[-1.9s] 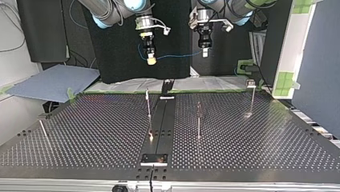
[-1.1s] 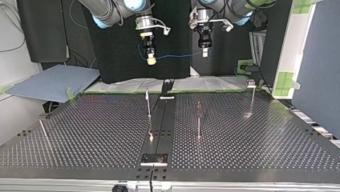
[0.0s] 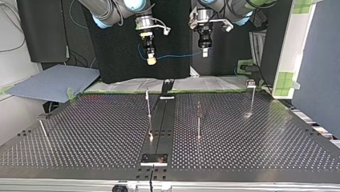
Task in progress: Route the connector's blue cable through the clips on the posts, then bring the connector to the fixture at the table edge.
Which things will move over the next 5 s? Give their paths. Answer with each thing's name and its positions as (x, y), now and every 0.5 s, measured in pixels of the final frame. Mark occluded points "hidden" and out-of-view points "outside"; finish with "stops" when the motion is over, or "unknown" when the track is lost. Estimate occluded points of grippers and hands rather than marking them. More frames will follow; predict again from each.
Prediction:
thin blue cable: (171, 56) (171, 56) (171, 56) (164, 55) (159, 54) (162, 63) (166, 72) (169, 78) (173, 84) (174, 90) (172, 94)
robot's left gripper: (205, 55) (205, 55) (205, 55) (199, 52) (196, 50) (197, 60) (206, 70) (208, 78) (219, 86) (223, 94) (220, 100)
robot's right gripper: (152, 61) (152, 61) (152, 61) (140, 60) (135, 60) (137, 64) (139, 73) (140, 83) (142, 90) (139, 94) (137, 96)

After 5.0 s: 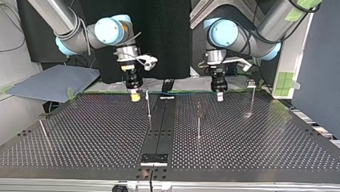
thin blue cable: (172, 94) (172, 98) (173, 101) (172, 101) (172, 104) (172, 107) stops
robot's left gripper: (220, 99) (219, 106) (220, 114) (219, 116) (222, 122) (225, 125) (224, 125) (227, 124) (220, 116) (214, 112) (212, 104)
robot's right gripper: (137, 96) (138, 98) (138, 100) (136, 101) (132, 105) (130, 109) (129, 110) (130, 109) stops

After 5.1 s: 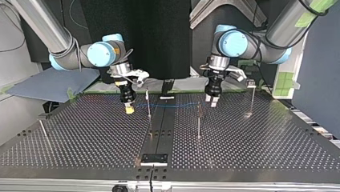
robot's left gripper: (211, 103) (207, 102) (205, 100) (203, 100) (202, 99) (197, 97) (184, 96) (173, 98) (178, 108) (185, 109) (183, 112)

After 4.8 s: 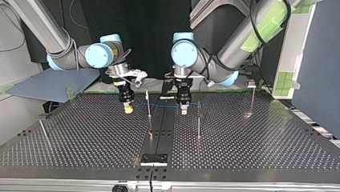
robot's left gripper: (184, 110) (184, 113) (184, 113) (184, 114) (184, 114) (186, 115) (185, 117) (185, 116) (183, 115) (177, 110) (178, 105)
robot's right gripper: (130, 107) (130, 107) (130, 107) (130, 107) (130, 107) (130, 107) (131, 107) (131, 107) (131, 107) (131, 105) (131, 100)

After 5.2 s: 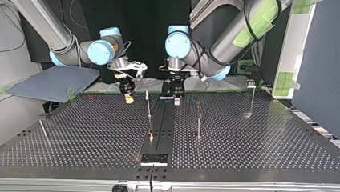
thin blue cable: (169, 101) (168, 97) (168, 91) (167, 87) (166, 83) (164, 82) (163, 81) (163, 82) (161, 82) stops
robot's left gripper: (177, 104) (173, 98) (173, 92) (171, 91) (170, 88) (171, 87) (170, 86) (170, 86) (167, 87) (165, 89) (163, 86)
robot's right gripper: (131, 97) (131, 95) (130, 90) (126, 83) (119, 79) (114, 81) (112, 82) (110, 83) (108, 82) (104, 84) (103, 84)

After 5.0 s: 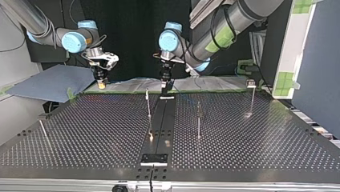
thin blue cable: (159, 82) (159, 83) (159, 85) (159, 87) (160, 89) (159, 90) (160, 92) (159, 94) (159, 96) stops
robot's left gripper: (163, 86) (163, 88) (164, 89) (163, 92) (164, 94) (165, 95) (164, 98) (165, 99) (163, 98) (164, 103) (163, 104)
robot's right gripper: (103, 84) (103, 86) (104, 87) (104, 87) (104, 88) (102, 90) (104, 90) (103, 94) (102, 96) (98, 99) (99, 99)

